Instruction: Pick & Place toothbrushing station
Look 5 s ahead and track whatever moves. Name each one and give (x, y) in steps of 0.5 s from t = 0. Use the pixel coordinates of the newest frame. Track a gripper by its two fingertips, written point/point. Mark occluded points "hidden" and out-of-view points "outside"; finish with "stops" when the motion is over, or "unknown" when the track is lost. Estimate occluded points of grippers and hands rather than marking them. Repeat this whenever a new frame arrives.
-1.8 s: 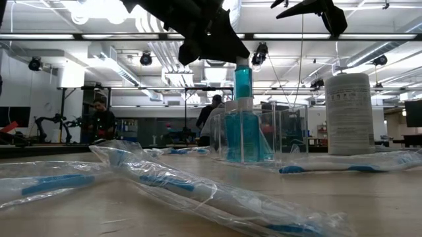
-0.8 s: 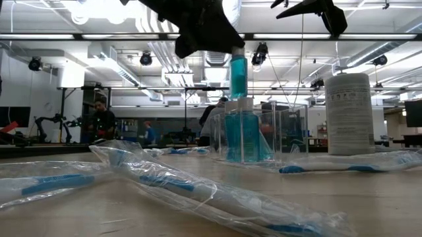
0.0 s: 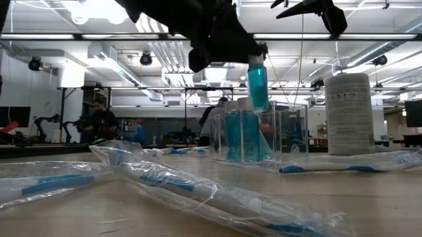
small blue mouthwash bottle: (258, 83) (262, 84) (261, 89) (260, 97) (258, 104) (258, 106) (260, 122) (256, 129) stops
robot's left gripper: (250, 58)/(255, 51) (257, 65)/(262, 58) (256, 65)/(260, 58) (256, 68)/(260, 61) (251, 79)/(256, 72) (250, 80)/(256, 72) (250, 80)/(256, 71) (249, 63)/(254, 53) (217, 17)/(219, 5) outside (163, 21)/(164, 10)

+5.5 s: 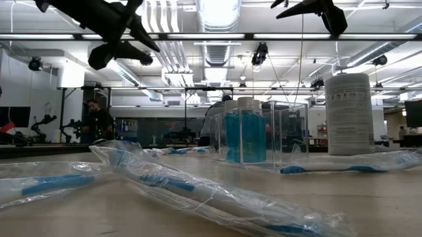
plastic-wrapped toothbrush: (140, 154) (140, 154) (140, 154) (140, 154) (140, 154) (141, 154) (153, 150) (167, 133) (190, 84) (215, 50) (231, 55)
robot's left gripper: (150, 58)/(157, 49) (157, 93)/(166, 85) (141, 125)/(159, 117) (142, 145)/(161, 139) (149, 150)/(165, 144) (154, 149)/(160, 147) (168, 142)/(170, 141) (179, 115)/(179, 115) (195, 50)/(196, 50) (210, 8)/(210, 8) (229, 16)/(229, 16)

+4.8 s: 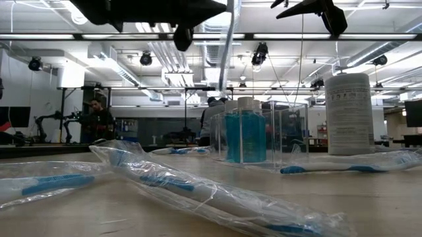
plastic-wrapped toothbrush: (228, 46) (236, 69) (241, 94) (246, 109) (251, 112) stops
robot's left gripper: (222, 9)/(222, 9) (234, 33)/(234, 33) (239, 63)/(239, 63) (239, 79)/(240, 77) (226, 57)/(228, 49) (194, 64)/(198, 57) (190, 65)/(194, 54) (176, 69)/(176, 58) (172, 72)/(173, 62) (194, 95)/(197, 91) (201, 118)/(203, 116)

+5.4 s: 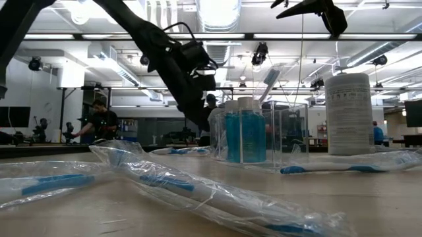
plastic-wrapped toothbrush: (181, 151) (181, 151) (180, 151) (179, 151) (182, 134) (191, 92) (198, 54) (197, 32) (190, 25) (216, 33) (230, 55)
robot's left gripper: (204, 129)/(206, 129) (203, 143)/(203, 144) (200, 153)/(201, 154) (201, 152)/(202, 152) (209, 135)/(210, 134) (213, 79)/(214, 77) (224, 32)/(225, 29) (221, 4)/outside outside outside (242, 8)/(241, 4)

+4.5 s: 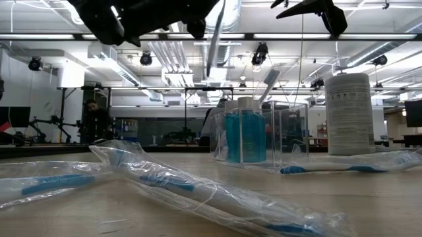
plastic-wrapped toothbrush: (216, 33) (230, 55) (235, 78) (240, 94) (242, 105) stops
robot's left gripper: outside (242, 8)/(241, 4) (250, 36)/(250, 32) (252, 63)/(252, 60) (250, 76)/(251, 73) (249, 78)/(252, 68) (249, 74)/(252, 60) (239, 52)/(241, 38) (199, 49)/(201, 35) (167, 65)/(174, 47) (125, 81)/(138, 63)

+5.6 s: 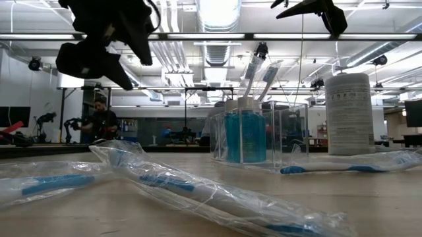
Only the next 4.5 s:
plastic-wrapped toothbrush: (58, 182) (58, 182) (58, 182) (58, 182) (60, 176) (64, 164) (69, 150) (74, 136) (65, 147) (56, 157)
plastic-wrapped toothbrush: (212, 196) (212, 196) (214, 196) (215, 197) (232, 200) (231, 191) (225, 180) (218, 168) (228, 182) (239, 196)
robot's left gripper: (130, 81)/(148, 58) (133, 111)/(159, 91) (119, 143)/(150, 128) (116, 161)/(146, 149) (127, 157)/(135, 154) (133, 152)/(134, 152) (153, 124)/(154, 124) (156, 104)/(157, 104) (139, 123)/(144, 121) (112, 137)/(117, 135)

